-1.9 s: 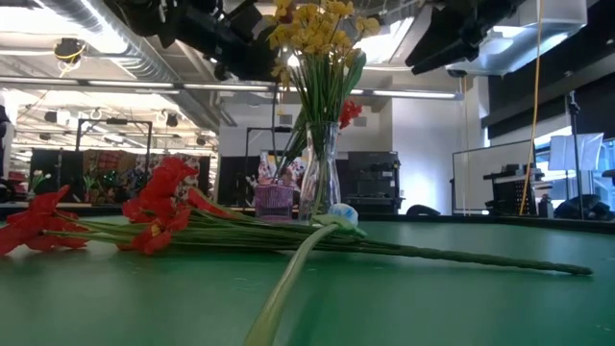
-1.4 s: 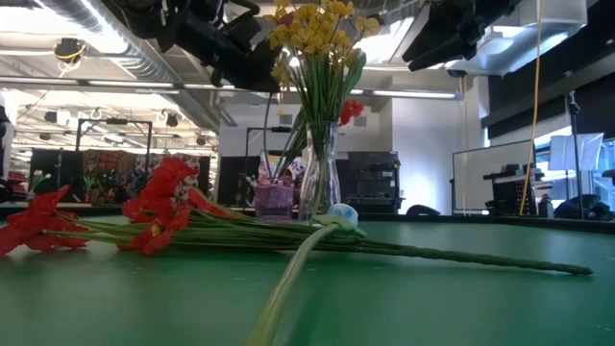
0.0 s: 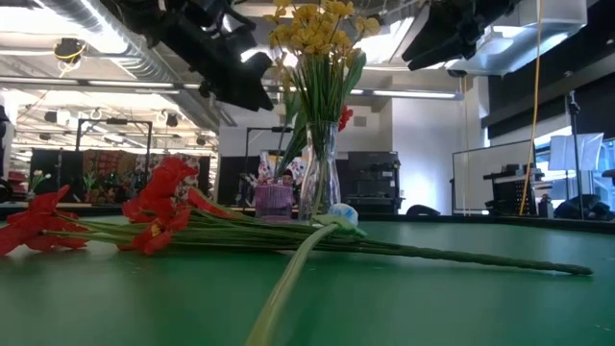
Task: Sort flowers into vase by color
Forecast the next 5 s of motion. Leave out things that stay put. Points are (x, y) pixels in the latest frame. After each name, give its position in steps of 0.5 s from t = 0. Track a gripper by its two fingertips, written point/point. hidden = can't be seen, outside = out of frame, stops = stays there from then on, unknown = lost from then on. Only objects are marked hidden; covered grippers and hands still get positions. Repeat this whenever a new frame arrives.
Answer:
blue tulip with long stem: (304, 252) (304, 252) (304, 252) (304, 252) (304, 252) (304, 258) (310, 261) (346, 254) (448, 124) hidden hidden
robot's left gripper: (259, 110)/(271, 109) (240, 61)/(252, 50) (219, 39)/(220, 15) (205, 104)/(214, 79) (211, 117)/(222, 92) (211, 118)/(222, 93) (211, 117)/(222, 93) (213, 116)/(225, 92) (212, 116)/(224, 93) (257, 39)/outside outside
robot's right gripper: (403, 59)/(409, 68) (406, 47)/(407, 62) (459, 5)/(437, 36) (435, 152)/(437, 167) (363, 188)/(384, 206) (330, 219)/(357, 240) (333, 232)/(359, 247) (342, 234)/(343, 235) (379, 143)/(379, 143) outside outside

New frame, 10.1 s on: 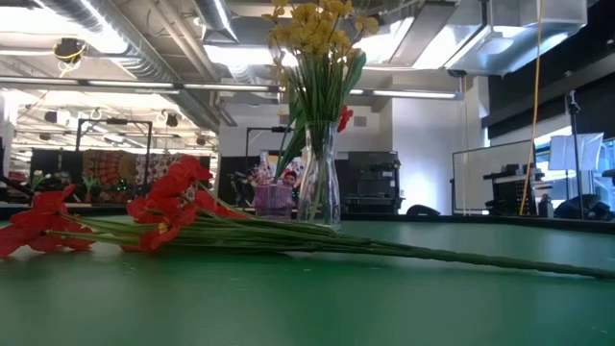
blue tulip with long stem: hidden (401, 8) (378, 24) (345, 43) (332, 57) (333, 69) (334, 82) stops
robot's left gripper: outside outside outside outside outside outside outside outside outside (230, 55)/(228, 25) (238, 75)/(241, 49)
robot's right gripper: outside outside (375, 23)/(375, 23) (333, 32)/(333, 32) (323, 55)/(323, 55) (318, 102)/(318, 102) (322, 87)/(323, 92) (355, 69)/(354, 80) (404, 33)/(394, 50) (453, 74)/(428, 96) (406, 160)/(384, 170)

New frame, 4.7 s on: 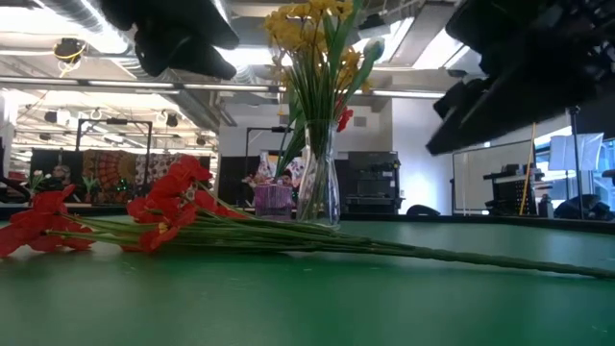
bunch of red flowers: (238, 231) (238, 231) (239, 230) (242, 230) (247, 184) (274, 6) hidden hidden hidden hidden hidden
robot's left gripper: (232, 71)/(232, 43) (239, 76)/(243, 52) (233, 87)/(237, 67) (233, 87)/(237, 67) (225, 16)/outside outside outside outside outside outside outside
robot's right gripper: (458, 132)/(430, 148) (378, 190)/(363, 197) (365, 257)/(355, 246) (401, 275)/(391, 269) (389, 226)/(388, 226) (360, 11)/(360, 12) outside outside outside outside outside

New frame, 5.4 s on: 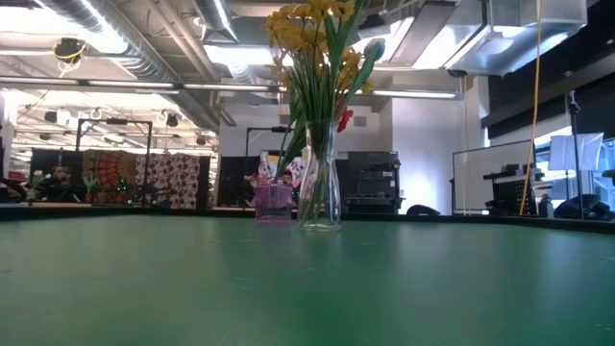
bunch of red flowers: hidden hidden (211, 0) (233, 11) (246, 41) (250, 72) (250, 90) (250, 108) (248, 108) stops
robot's left gripper: outside outside outside (249, 23)/(249, 23) (257, 72)/(257, 72) (266, 112)/(266, 111) (265, 117)/(267, 117) (256, 137)/(267, 134) (241, 122)/(252, 117) (217, 126)/(228, 122) (192, 101)/(202, 94)

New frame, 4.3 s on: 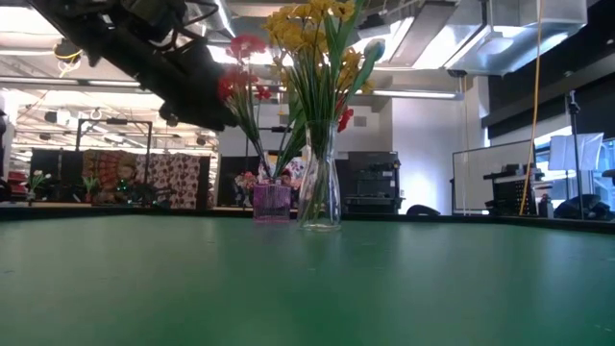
robot's left gripper: (225, 129)/(236, 125) (203, 109)/(213, 104) (184, 86)/(191, 76) (182, 40)/(183, 35) (180, 10)/(180, 10) (184, 44)/(184, 44) (175, 46)/(175, 46) (175, 61)/(175, 61) (169, 96)/(169, 96) (163, 96)/(163, 96) (146, 68)/(146, 68)
robot's right gripper: outside outside outside outside outside (511, 8)/(510, 8) (508, 24)/(508, 24) (506, 45)/(506, 45) (496, 83)/(496, 83) (499, 84)/(499, 84) (507, 70)/(507, 70)

